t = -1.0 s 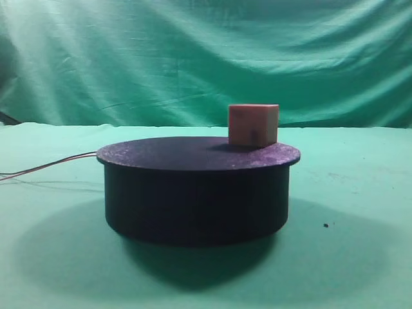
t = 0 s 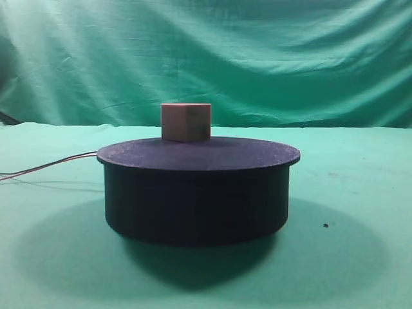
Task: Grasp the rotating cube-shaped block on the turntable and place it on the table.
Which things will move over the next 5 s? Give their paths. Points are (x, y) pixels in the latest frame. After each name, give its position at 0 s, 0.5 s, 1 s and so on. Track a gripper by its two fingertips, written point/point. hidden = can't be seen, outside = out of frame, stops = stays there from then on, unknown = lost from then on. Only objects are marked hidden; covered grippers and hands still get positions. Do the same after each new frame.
pink cube block: (186, 122) (153, 124) (133, 128) (139, 132) (183, 136) (233, 135) (266, 131) (317, 92) (368, 84) (377, 152) (383, 203)
black robot gripper: outside outside outside outside (270, 0)/(380, 49) (235, 12)/(352, 64) (241, 81)/(324, 106) (297, 99)/(341, 100) (344, 61)/(388, 61) outside outside

